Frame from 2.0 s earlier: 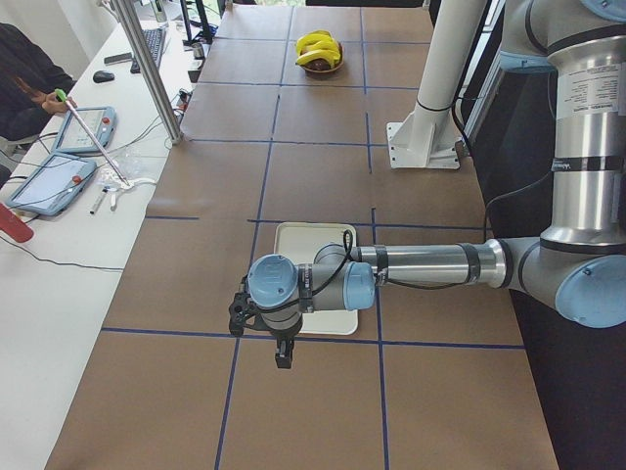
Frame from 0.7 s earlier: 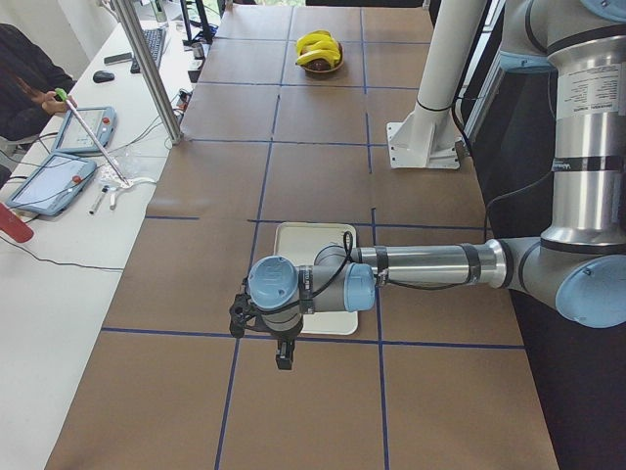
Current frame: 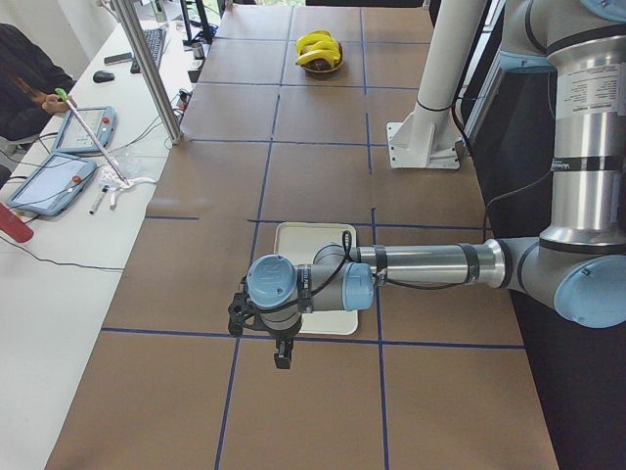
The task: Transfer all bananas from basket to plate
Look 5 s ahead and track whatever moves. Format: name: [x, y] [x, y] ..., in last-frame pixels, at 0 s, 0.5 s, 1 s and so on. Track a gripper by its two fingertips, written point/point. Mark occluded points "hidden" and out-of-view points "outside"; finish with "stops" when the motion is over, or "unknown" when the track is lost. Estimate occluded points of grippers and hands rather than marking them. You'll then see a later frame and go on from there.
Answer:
robot's left gripper: [288, 358]/[292, 321] [273, 343]/[280, 307] [270, 338]/[278, 302] stops
robot's right gripper: outside outside outside [310, 6]/outside [306, 20]/[306, 14] [308, 32]/[307, 24] [310, 37]/[309, 29] [312, 40]/[310, 33] stops

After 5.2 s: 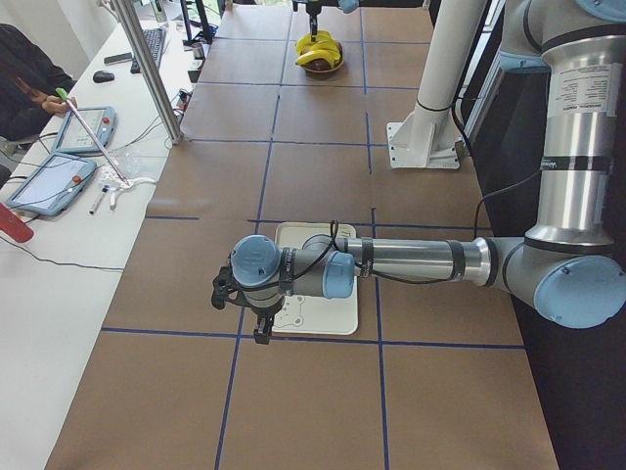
bright yellow banana: [313, 40] [313, 40] [310, 34] [306, 26] [300, 25] [289, 36] [291, 52] [299, 64] [305, 71] [308, 75] [311, 78]
robot's left gripper: [268, 334]/[276, 299] [268, 334]/[276, 299] [268, 334]/[276, 298] [268, 334]/[276, 298] [260, 320]/[267, 285] [249, 277]/[250, 243] [248, 226]/[246, 194] [250, 183]/[248, 154] [268, 140]/[259, 113] [294, 106]/[282, 81] [308, 94]/[296, 71]
robot's right gripper: [314, 40]/[312, 35] [314, 41]/[313, 35] [314, 39]/[313, 35] [311, 29]/[310, 25] [301, 20]/[300, 17] [288, 30]/[287, 28] [293, 54]/[293, 51] [302, 65]/[302, 61] [308, 73]/[308, 69] [309, 77]/[309, 73] [310, 79]/[309, 74]

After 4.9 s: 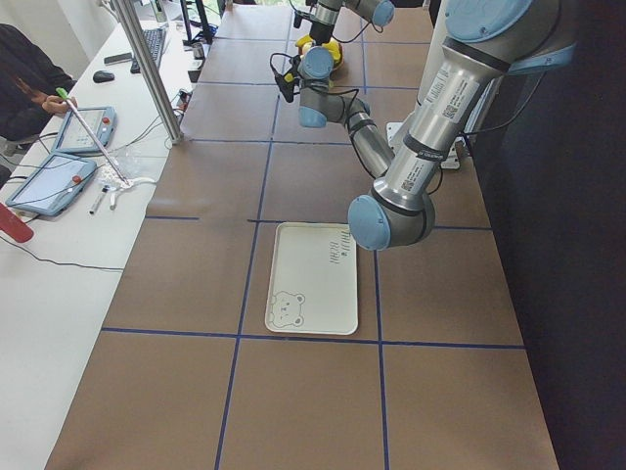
bright yellow banana: [310, 77] [314, 79] [317, 81] [318, 81] [318, 81] [319, 81] [319, 81] [318, 82] [317, 86] [307, 120] [303, 163]
robot's left gripper: [307, 95]/[295, 72] [309, 92]/[297, 69] [308, 92]/[296, 69] [304, 91]/[292, 68] [303, 93]/[291, 70] [304, 93]/[292, 70] [303, 88]/[296, 76] [303, 87]/[298, 78] [301, 90]/[296, 81] [292, 119]/[287, 110] [288, 175]/[281, 166]
robot's right gripper: [309, 78]/[309, 74] [312, 79]/[312, 75] [316, 80]/[315, 76] [319, 81]/[317, 77] [320, 81]/[319, 77] [321, 81]/[320, 77] [321, 81]/[320, 77] [324, 79]/[321, 72] [329, 71]/[326, 63] [327, 58]/[324, 51] [319, 52]/[319, 45]

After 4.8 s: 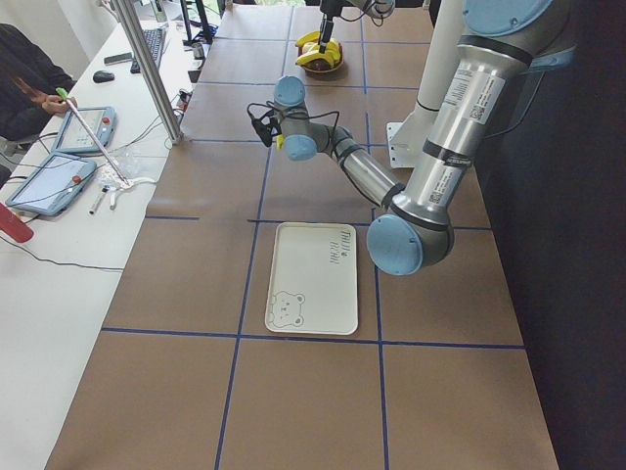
bright yellow banana: [302, 139] [304, 193] [306, 247] [308, 292] [306, 296] [306, 299] [307, 301] [309, 303] stops
robot's left gripper: [288, 148]/[282, 139] [293, 214]/[286, 205] [296, 272]/[291, 261] [293, 301]/[288, 290] [291, 308]/[286, 297] [291, 304]/[286, 293] [296, 301]/[292, 290] [298, 306]/[292, 290] [300, 307]/[290, 281] [293, 293]/[285, 265] [282, 296]/[278, 266]
robot's right gripper: [322, 53]/[320, 46] [317, 51]/[317, 43] [317, 51]/[317, 42] [316, 51]/[317, 43] [316, 51]/[317, 43] [316, 51]/[317, 43] [315, 49]/[315, 41] [314, 46]/[314, 37] [312, 44]/[312, 35] [310, 38]/[307, 27] [312, 26]/[308, 15]

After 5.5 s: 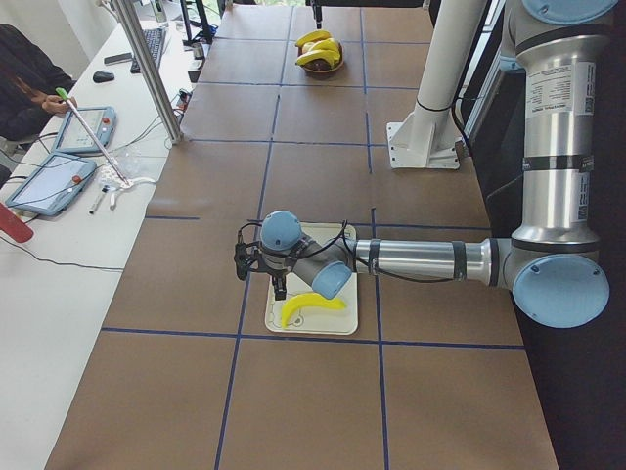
darker yellow banana: [323, 47] [323, 47] [323, 47] [323, 47] [323, 47] [323, 47] [323, 47] [322, 47] [322, 46] [317, 42] [308, 36]
robot's right gripper: [320, 28]/[316, 19] [324, 35]/[320, 28] [325, 37]/[322, 30] [327, 41]/[325, 34] [329, 43]/[326, 36] [331, 46]/[328, 38] [331, 47]/[328, 40] [331, 47]/[330, 43] [331, 46]/[330, 43] [330, 43]/[329, 39] [326, 35]/[325, 31]

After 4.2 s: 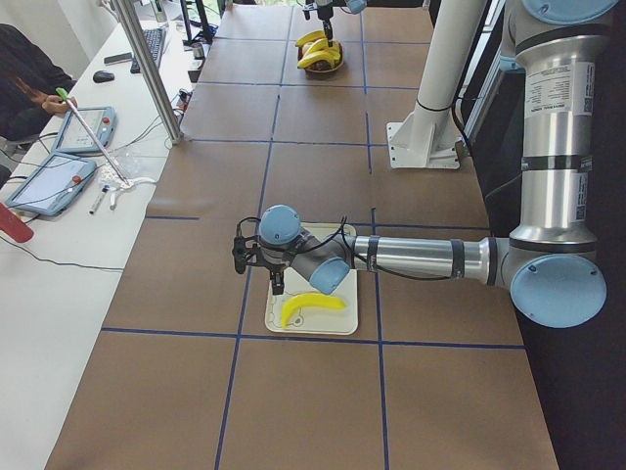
darker yellow banana: [322, 46] [313, 39] [304, 33] [295, 26] [294, 47] [294, 67] [298, 71] [302, 73] [305, 75] stops
robot's left gripper: [277, 287]/[275, 257] [276, 286]/[275, 256] [276, 282]/[274, 252] [269, 267]/[268, 237] [259, 212]/[253, 183] [271, 145]/[258, 119] [288, 113]/[275, 90] [295, 96]/[283, 73] [294, 90]/[281, 68] [297, 88]/[286, 65] [297, 86]/[289, 71]
robot's right gripper: [331, 45]/[330, 42] [329, 40]/[328, 36] [322, 31]/[321, 28] [309, 27]/[307, 25] [306, 51]/[305, 49] [310, 72]/[310, 69] [313, 75]/[313, 72] [317, 79]/[317, 75] [321, 79]/[320, 76] stops

